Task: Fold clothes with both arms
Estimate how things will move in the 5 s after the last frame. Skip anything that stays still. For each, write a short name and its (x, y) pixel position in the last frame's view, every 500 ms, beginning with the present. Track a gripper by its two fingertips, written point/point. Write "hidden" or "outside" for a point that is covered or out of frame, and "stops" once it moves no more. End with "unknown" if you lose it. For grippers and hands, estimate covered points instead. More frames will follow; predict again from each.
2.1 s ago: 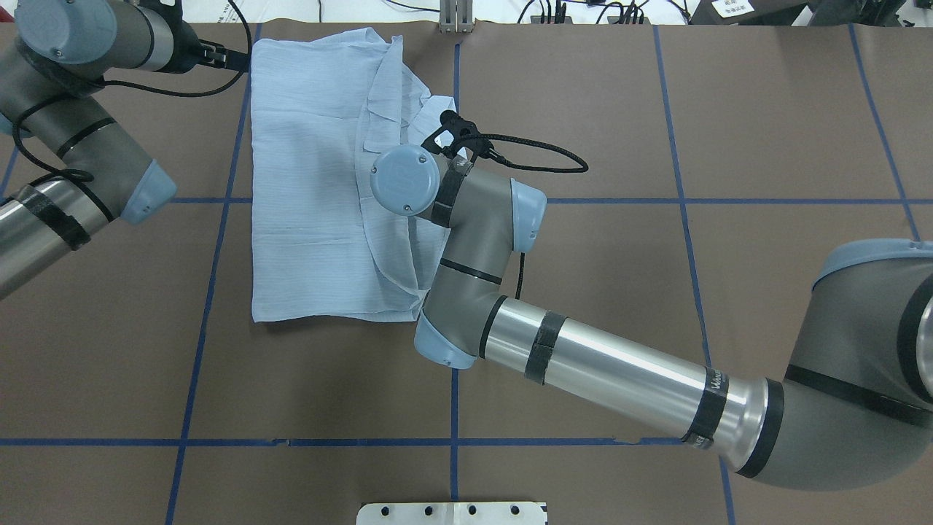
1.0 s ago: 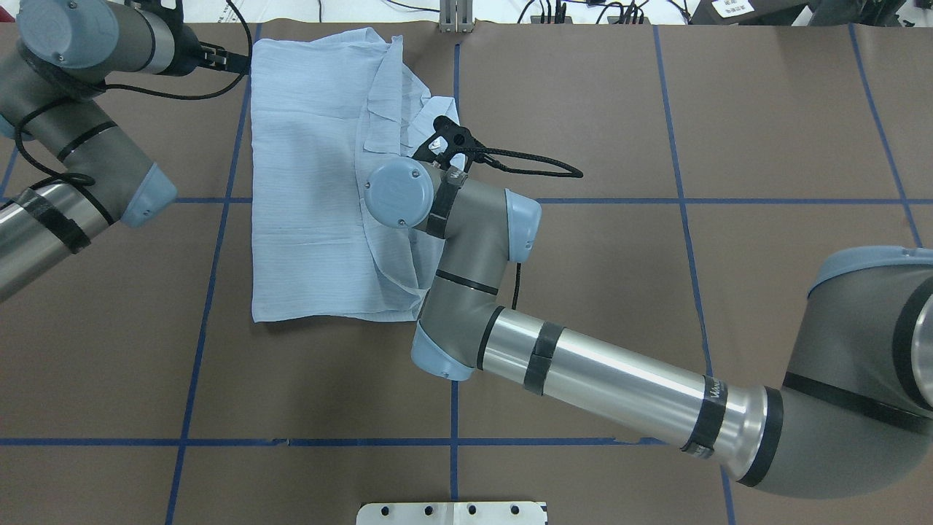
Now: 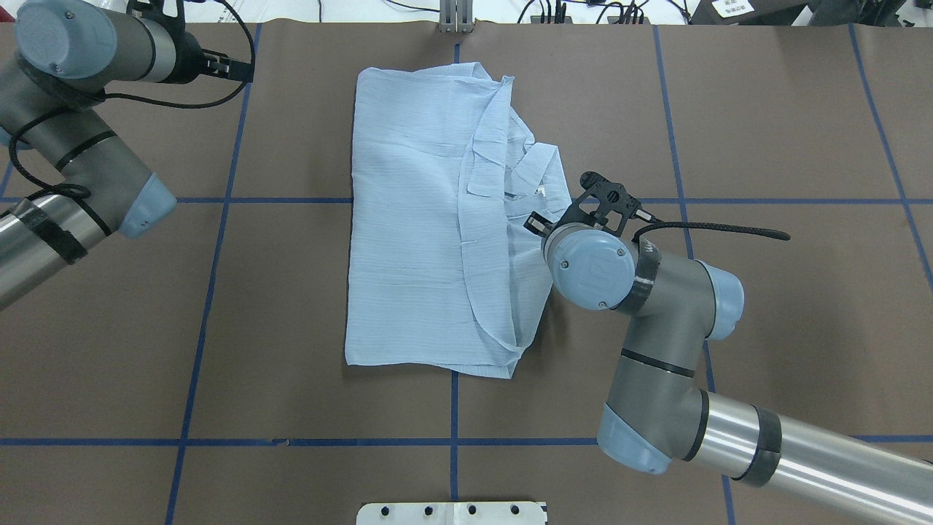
robot's left gripper: (201, 56)/(251, 71) (201, 56)/(252, 72) (199, 61)/(250, 77) (200, 64)/(250, 79) (201, 64)/(251, 80) (201, 65)/(251, 80) (203, 64)/(253, 80) (210, 74)/(260, 88) (235, 102)/(283, 114) (307, 210)/(353, 218) (326, 296)/(374, 297)
robot's right gripper: (555, 235)/(556, 235) (540, 221)/(567, 233) (471, 203)/(521, 220) (453, 220)/(503, 228) (458, 229)/(505, 232) (468, 233)/(514, 232) (502, 225)/(549, 216) (588, 225)/(640, 211) (603, 221)/(666, 209) (596, 231)/(658, 235) (585, 253)/(641, 267)

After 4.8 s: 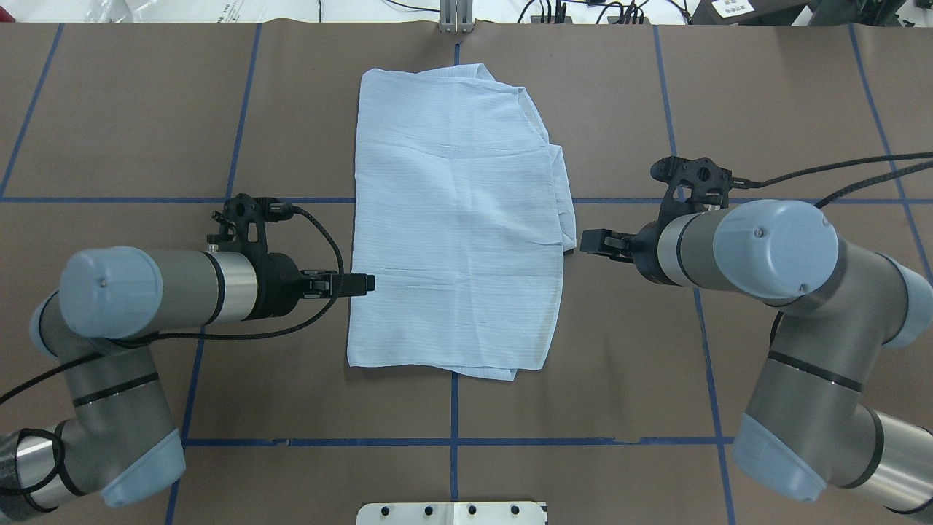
robot's left gripper: (326, 276)/(373, 279) (335, 335)/(382, 332) (341, 352)/(379, 350) (350, 363)/(381, 361) (366, 364)/(381, 363) (381, 362)/(381, 362) stops
robot's right gripper: (591, 246)/(649, 258) (577, 261)/(632, 276) (574, 263)/(630, 278) (574, 264)/(630, 278) (573, 264)/(629, 279) (556, 278)/(609, 301) (511, 329)/(556, 364) (490, 344)/(526, 381) (486, 347)/(514, 377) stops

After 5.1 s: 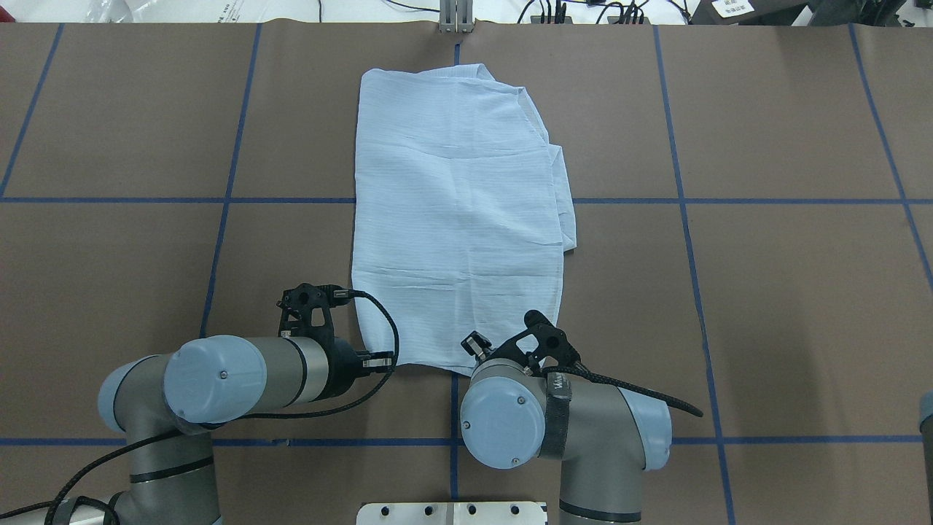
light blue shirt: (456, 222) (456, 222) (460, 226) (466, 285) (466, 294) (462, 271) (460, 261) (459, 252) stops
robot's left gripper: (386, 360)/(386, 360) (386, 359)/(386, 359) (396, 362)/(396, 362) (388, 388)/(388, 388) (381, 395)/(381, 395) (379, 295)/(379, 295) (381, 204)/(381, 204) (382, 174)/(382, 174) (371, 173)/(371, 173) (346, 159)/(376, 161) (247, 160)/(297, 178)
robot's right gripper: (490, 351)/(510, 372) (498, 359)/(500, 361) (501, 350)/(501, 350) (525, 401)/(525, 402) (538, 389)/(539, 389) (515, 290)/(515, 290) (502, 221)/(503, 221) (484, 186)/(485, 187) (485, 176)/(485, 177) (476, 154)/(503, 168) (562, 137)/(618, 149)

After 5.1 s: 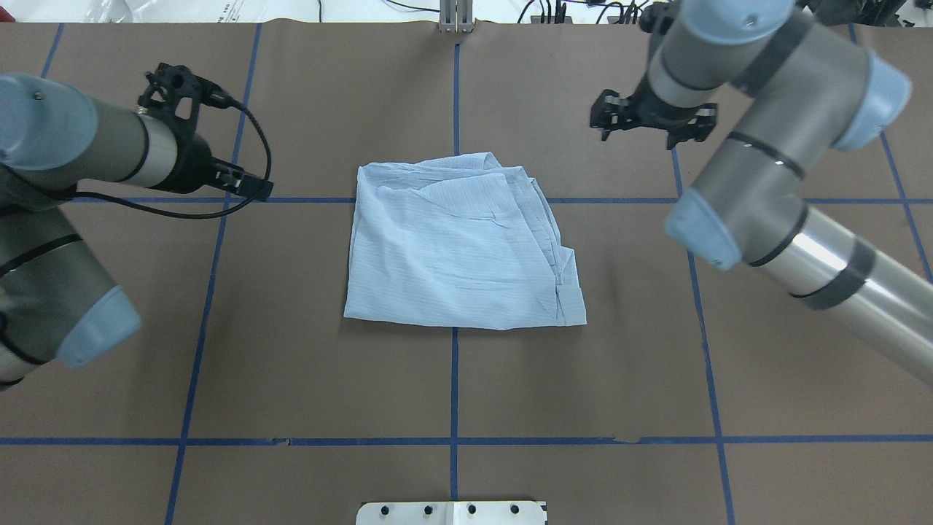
robot's left gripper: (218, 167)/(268, 189) (30, 165)/(80, 205) outside outside outside outside outside outside outside outside outside
robot's right gripper: (605, 136)/(664, 144) (850, 142)/(914, 131) outside outside outside outside outside outside stops

